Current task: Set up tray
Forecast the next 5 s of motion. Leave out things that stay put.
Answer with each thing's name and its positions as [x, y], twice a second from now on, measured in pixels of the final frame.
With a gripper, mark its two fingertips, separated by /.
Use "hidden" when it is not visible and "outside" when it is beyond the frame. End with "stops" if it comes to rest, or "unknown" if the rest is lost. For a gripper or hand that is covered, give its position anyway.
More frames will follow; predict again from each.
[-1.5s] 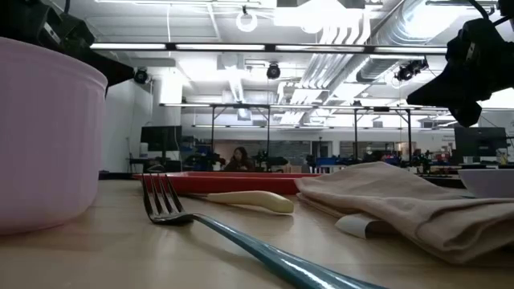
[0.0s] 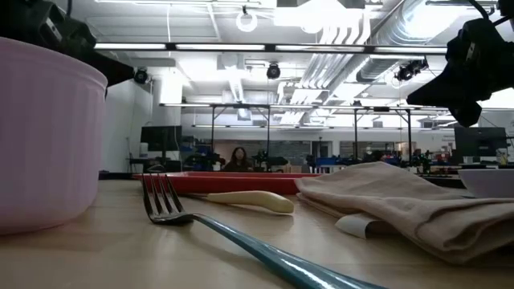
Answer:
robot's left gripper: [134, 77]/[132, 73] [133, 78]/[132, 72] [128, 74]/[126, 67] [129, 74]/[126, 68] [131, 57]/[130, 50] outside outside [109, 13]/[111, 4] [102, 11]/[103, 1] outside outside

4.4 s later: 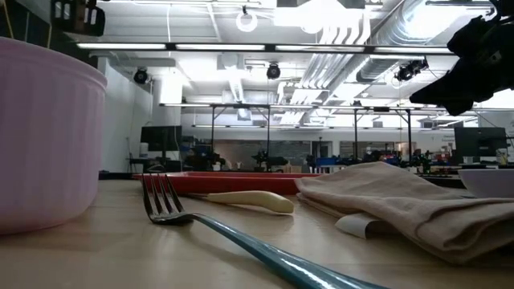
robot's left gripper: outside outside [35, 69]/[36, 60] [49, 52]/[51, 41] [78, 62]/[81, 52] outside [72, 56]/[74, 52] [82, 62]/[86, 54] [54, 83]/[49, 62] [65, 92]/[57, 77] [65, 101]/[53, 86]
robot's right gripper: [413, 99]/[413, 99] [412, 99]/[412, 99] [411, 102]/[411, 102] [411, 105]/[411, 105] [411, 105]/[411, 105] [411, 105]/[411, 105] [411, 108]/[411, 108] stops

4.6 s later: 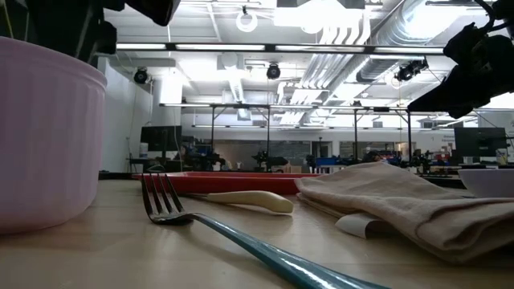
pink mug: [42, 135] [42, 135] [42, 135] [42, 135] [49, 132] [55, 88] [58, 18] [193, 10] [218, 50] [204, 77] [198, 102]
robot's left gripper: [70, 93]/[60, 78] [67, 101]/[54, 87] [56, 111]/[43, 100] [75, 114]/[63, 104] [77, 109]/[77, 108] [59, 95]/[59, 95] outside outside [205, 44]/[205, 44] [192, 68]/[192, 68] [189, 94]/[189, 94]

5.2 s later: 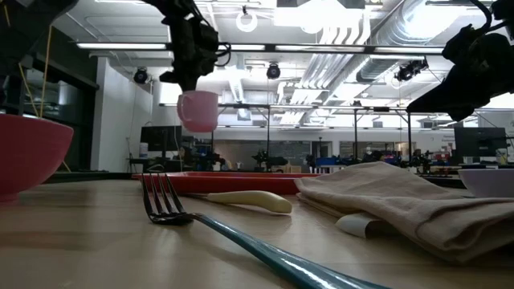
pink mug: [198, 112] [200, 122] [201, 122] [202, 121] [205, 136] [208, 136] [208, 147] [205, 154] [203, 157] stops
robot's left gripper: [192, 100]/[192, 100] [194, 110]/[194, 110] [196, 110]/[196, 110] [196, 109]/[196, 109] [199, 124]/[199, 124] [202, 124]/[202, 124] [202, 133]/[202, 133] [200, 142]/[200, 142] [199, 142]/[199, 142] [196, 149]/[196, 149] [197, 151]/[197, 151]

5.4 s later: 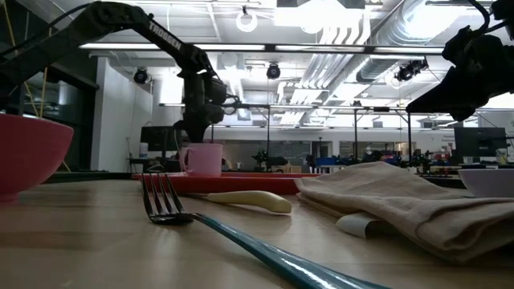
robot's left gripper: [199, 148]/[199, 148] [198, 148]/[199, 147] [199, 147]/[200, 147] [198, 147]/[199, 147] [198, 148]/[200, 147] [193, 148]/[201, 146] [188, 110]/[195, 106] [176, 65]/[184, 56] [180, 25]/[187, 11] [182, 4]/outside outside

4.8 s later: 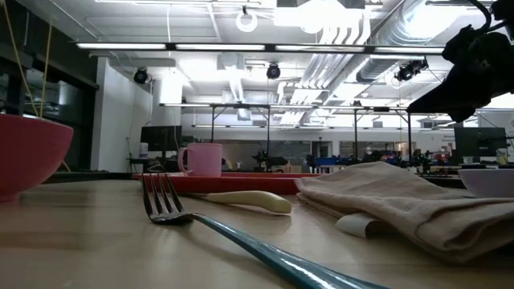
robot's left gripper: outside outside [168, 4]/outside [170, 31]/[165, 11] [173, 49]/[168, 30] [172, 68]/[167, 49] [168, 79]/[163, 61] [167, 82]/[162, 64] [166, 80]/[160, 62] stops
robot's right gripper: [411, 110]/[411, 110] [411, 109]/[411, 109] [412, 108]/[412, 108] [406, 91]/[406, 91] [404, 70]/[404, 70] [410, 64]/[410, 64] [458, 67]/[458, 67] outside outside outside outside

